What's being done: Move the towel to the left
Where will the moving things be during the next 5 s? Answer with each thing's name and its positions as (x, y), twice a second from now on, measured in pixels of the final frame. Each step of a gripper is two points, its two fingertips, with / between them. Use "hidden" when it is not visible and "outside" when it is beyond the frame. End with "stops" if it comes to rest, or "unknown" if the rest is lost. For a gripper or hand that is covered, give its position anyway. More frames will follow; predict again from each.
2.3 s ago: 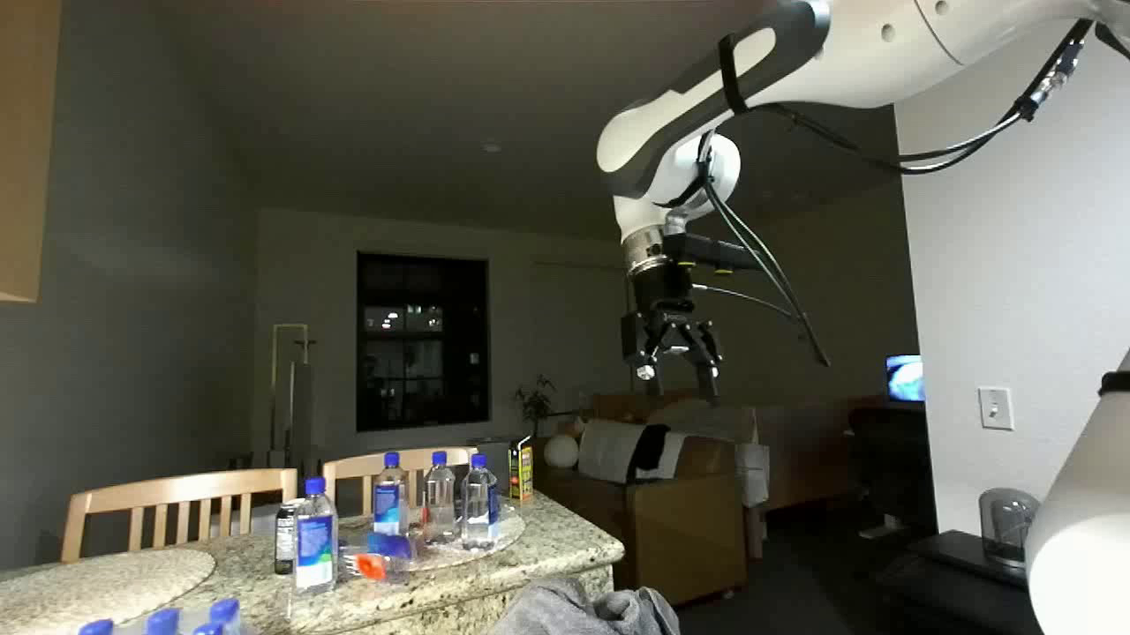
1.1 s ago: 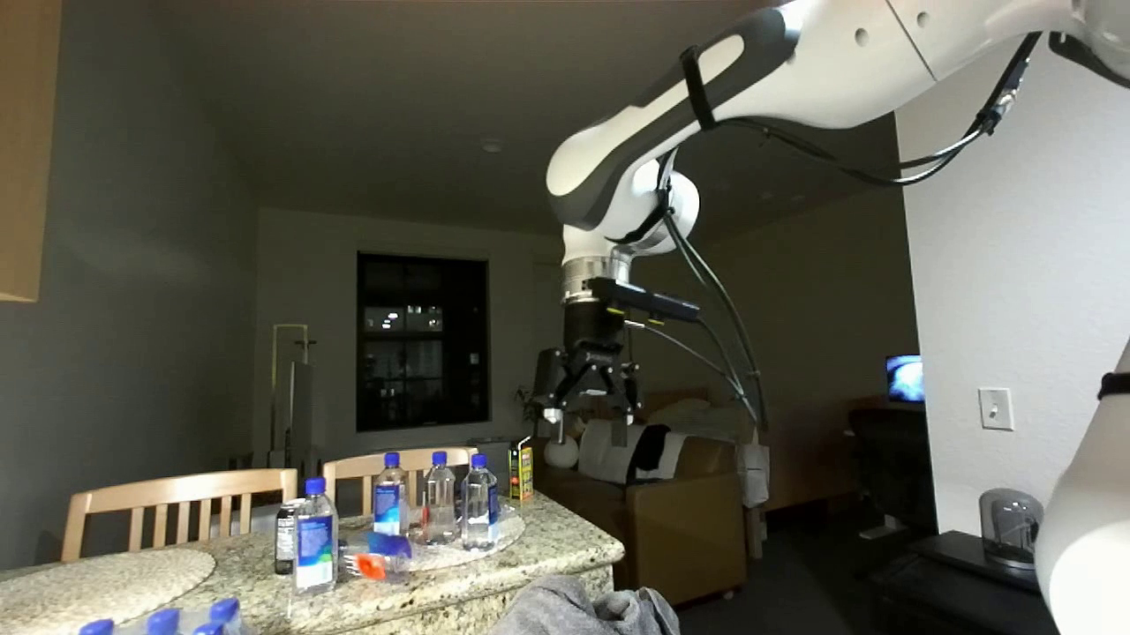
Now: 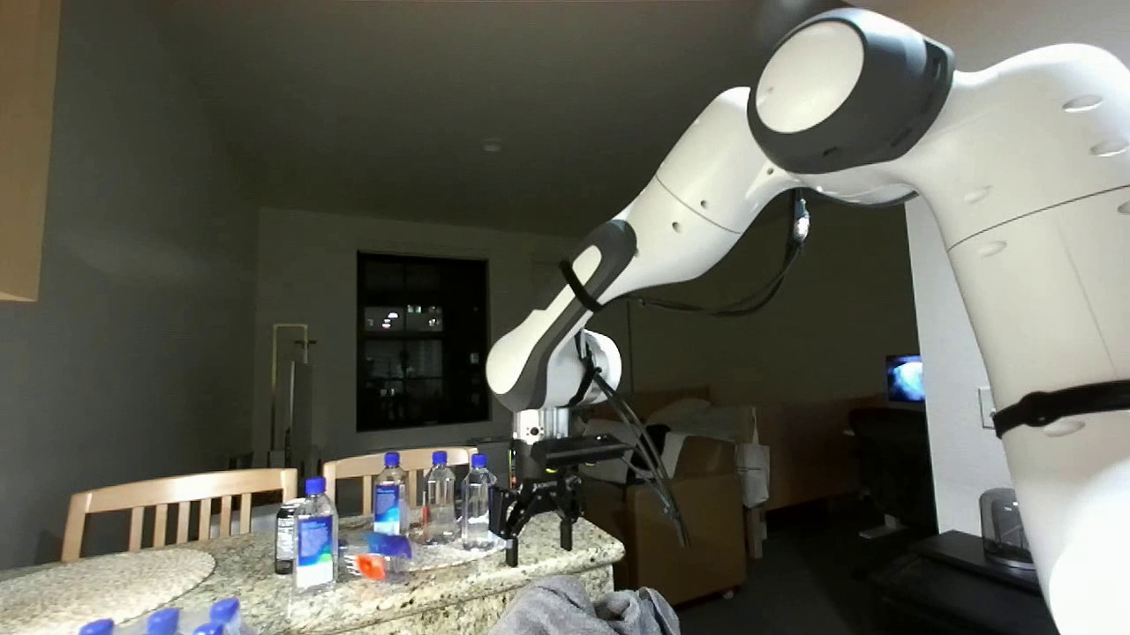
gray towel: (583, 617) (583, 617) (583, 617) (583, 617) (581, 615) (575, 608) (569, 591) (551, 556) (500, 511) (411, 477) (326, 500)
gripper: (565, 548)/(515, 563) (577, 565)/(530, 586) (593, 583)/(551, 609) (609, 616)/outside outside (585, 631)/(581, 633) (582, 533)/(577, 535) (565, 466)/(560, 467) (504, 404)/(498, 404) (423, 354)/(417, 354) (342, 365)/(334, 364)

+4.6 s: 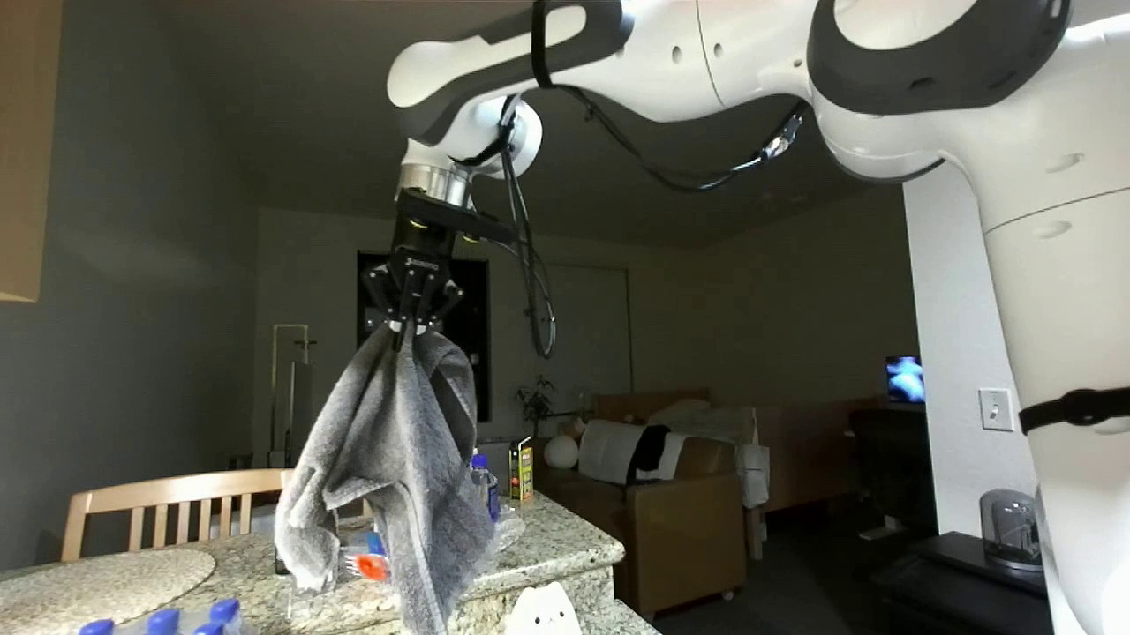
gray towel: (392, 474) (309, 506) (316, 531) (304, 579) (329, 603) (356, 625) hidden hidden hidden hidden hidden
gripper: (406, 351)/(399, 350) (333, 372)/(326, 371) (322, 403)/(313, 403) (309, 481)/(300, 482) (315, 565)/(306, 566) outside outside outside outside outside (404, 633)/outside

